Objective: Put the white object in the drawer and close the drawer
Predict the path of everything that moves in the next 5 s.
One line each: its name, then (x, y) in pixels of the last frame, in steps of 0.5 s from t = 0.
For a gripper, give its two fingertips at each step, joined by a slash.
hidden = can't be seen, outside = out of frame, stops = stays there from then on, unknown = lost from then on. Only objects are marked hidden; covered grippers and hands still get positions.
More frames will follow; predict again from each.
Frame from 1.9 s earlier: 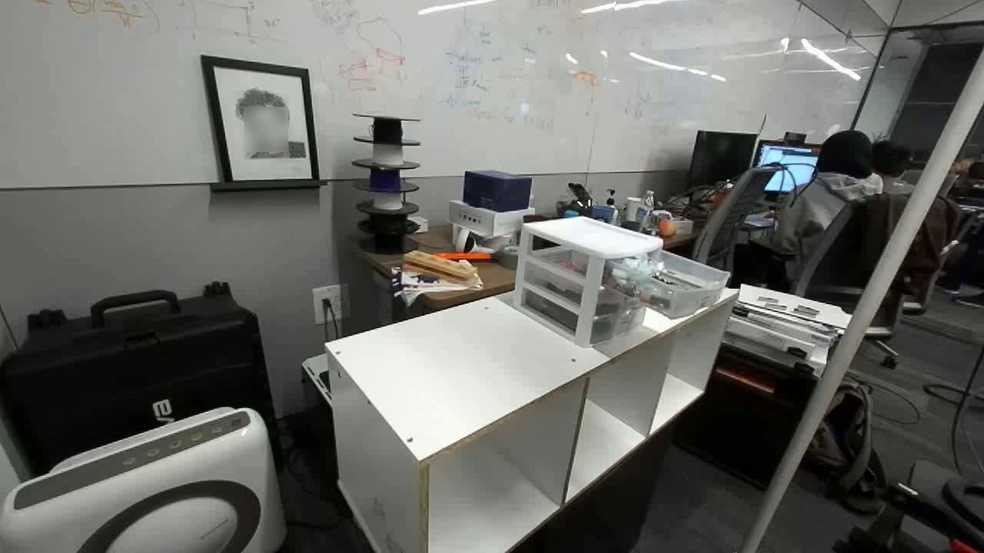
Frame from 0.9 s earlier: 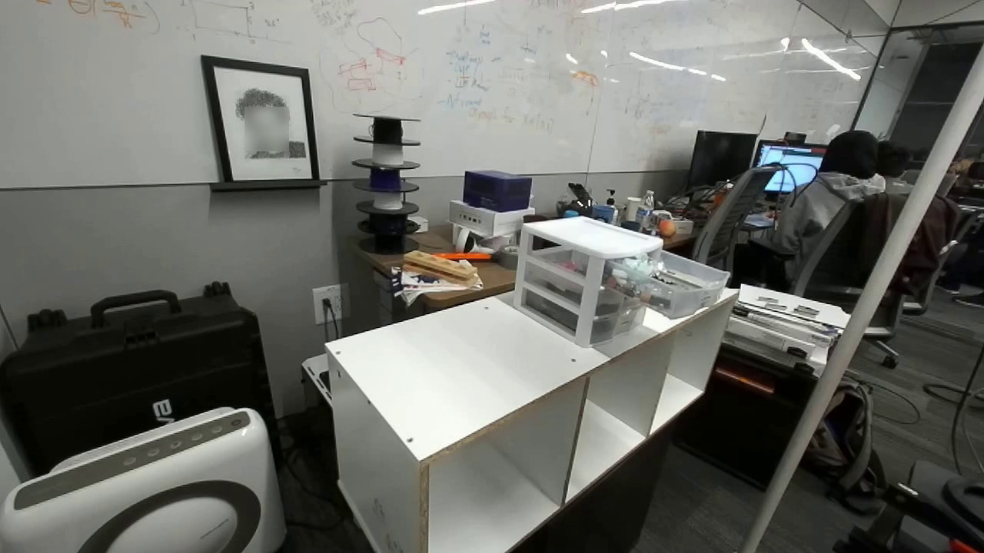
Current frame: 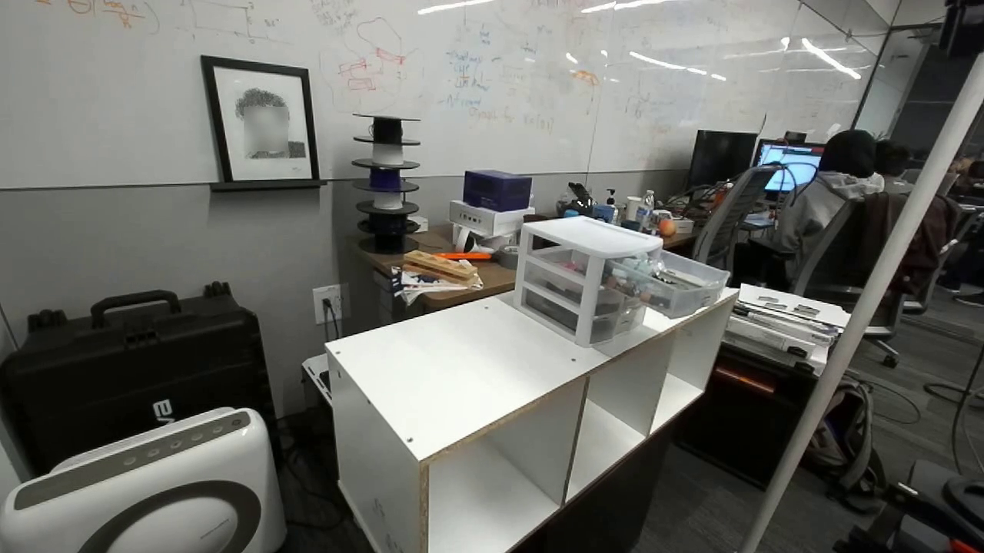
gripper: (954, 46)/(966, 55) (842, 71)/(837, 72) (789, 118)/(770, 123) (732, 156)/(712, 163) (684, 210)/(661, 219) (666, 223)/(649, 233) (652, 244)/(639, 256) (637, 255)/(624, 267) (631, 261)/(617, 272) (633, 274)/(617, 284) (629, 283)/(619, 289)

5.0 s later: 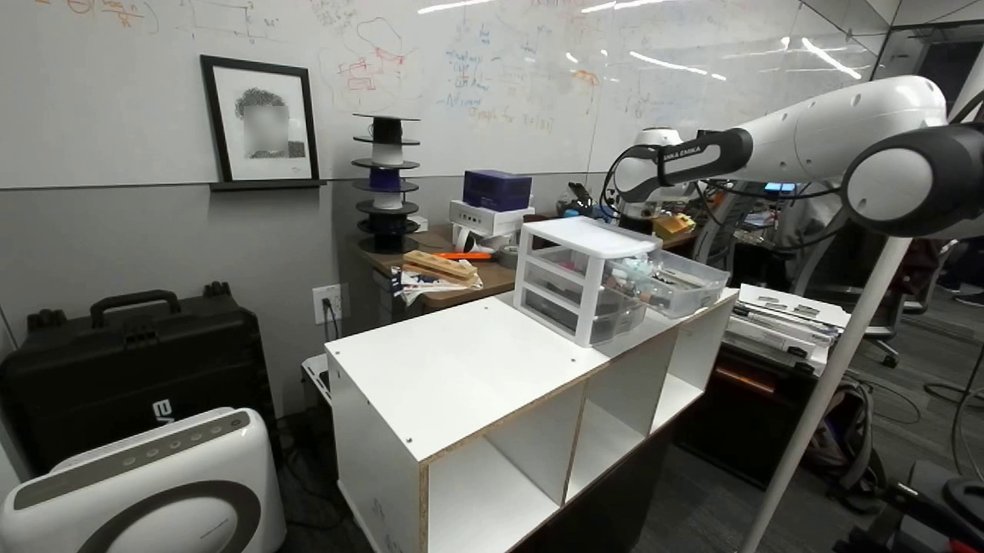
small elongated object: hidden hidden hidden hidden (618, 200) (621, 190) (631, 180) (646, 175) (692, 218) (740, 263) (783, 296)
gripper: (629, 283)/(619, 289) (625, 283)/(621, 285) (627, 279)/(623, 281) (628, 242)/(625, 245) (629, 209)/(626, 212) (631, 187)/(629, 190) (638, 176)/(636, 179) (656, 173)/(654, 177) (693, 193)/(693, 198) (757, 241)/(761, 247) (807, 307)/(809, 316)

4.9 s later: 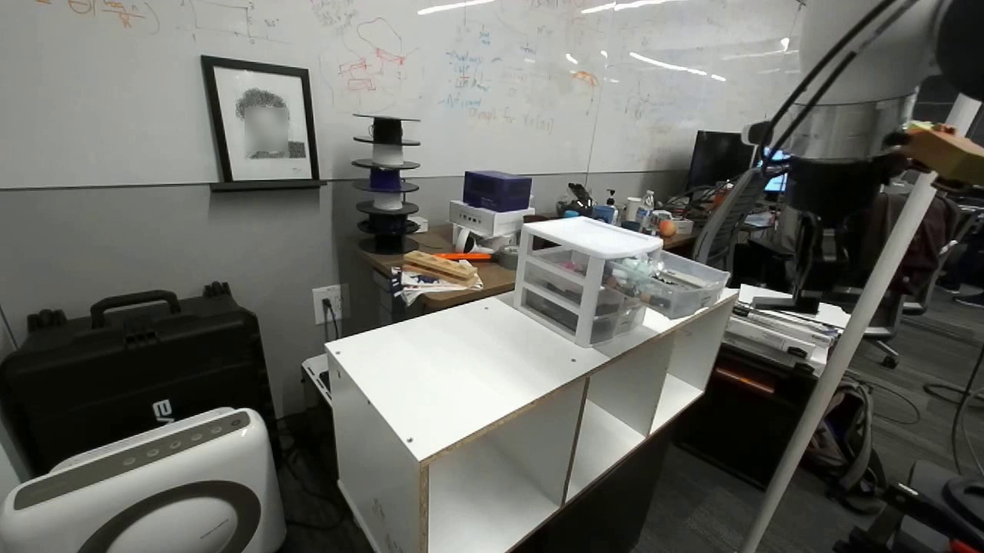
small elongated object: (781, 303) (797, 253) (809, 226) (793, 215) (764, 222) (736, 238) (713, 252) (689, 263) (681, 269) (675, 275) (675, 275)
gripper: (800, 299)/(802, 308) (818, 264)/(816, 272) (838, 223)/(833, 229) (824, 221)/(816, 226) (777, 219)/(769, 224) (753, 241)/(744, 245) (741, 253)/(732, 257) (706, 259)/(697, 262) (698, 257)/(678, 267) (745, 229)/(705, 249) (800, 230)/(766, 255)

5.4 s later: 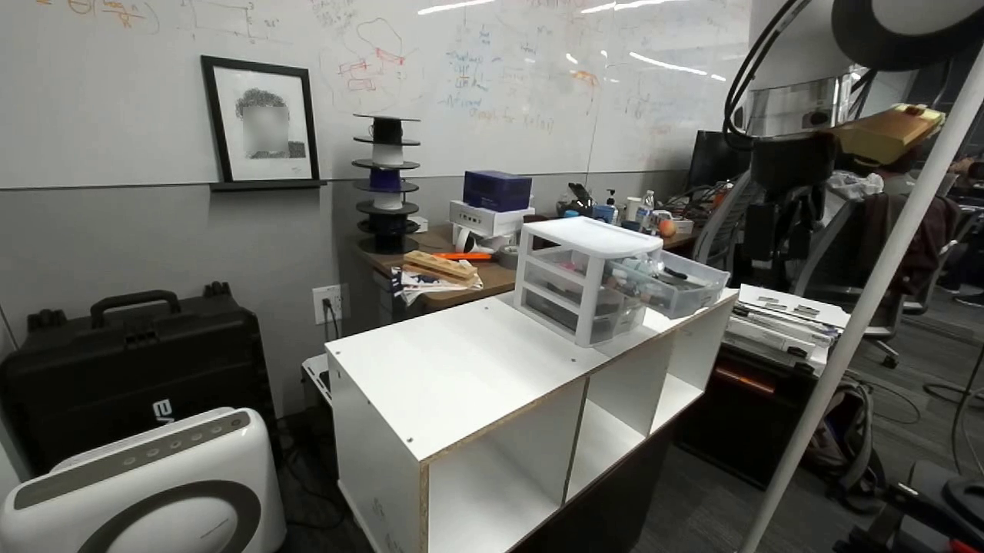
small elongated object: (675, 275) (671, 274) (668, 273) (663, 271) (636, 264) (618, 258) (613, 257) stops
clear plastic drawer: (667, 283) (663, 282) (658, 281) (652, 279) (624, 267) (605, 260) (600, 258) stops
gripper: (795, 257)/(765, 284) (793, 290)/(768, 315) (759, 307)/(749, 315) (721, 291)/(717, 294) (694, 273)/(690, 275) (670, 251)/(665, 253) (666, 248)/(661, 250) (672, 231)/(668, 233) (683, 259)/(680, 261) (666, 269)/(663, 271) (649, 275)/(647, 277)

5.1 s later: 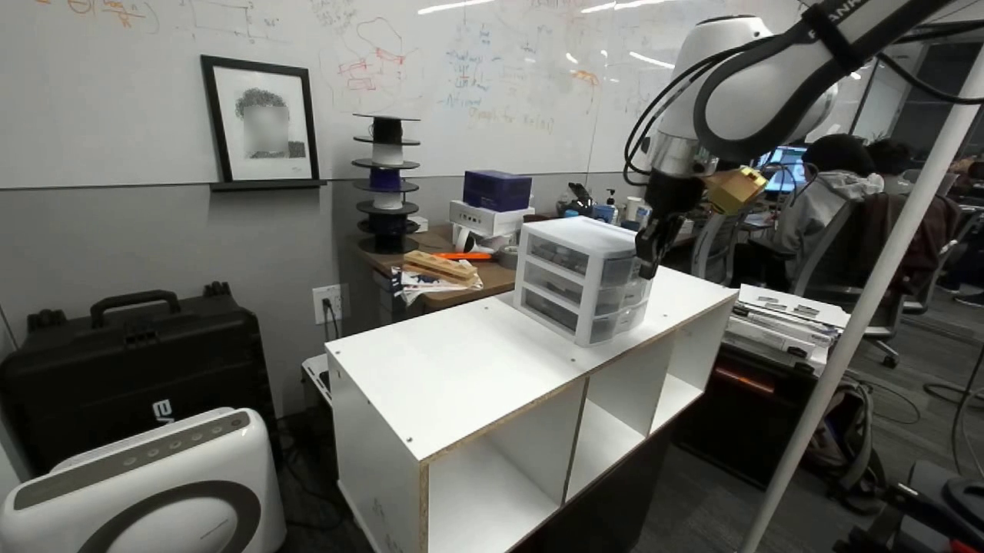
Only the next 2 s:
gripper: (647, 275)/(645, 277) (642, 275)/(640, 278) (670, 282)/(669, 284) (745, 238)/(745, 241) (812, 178)/(813, 196)

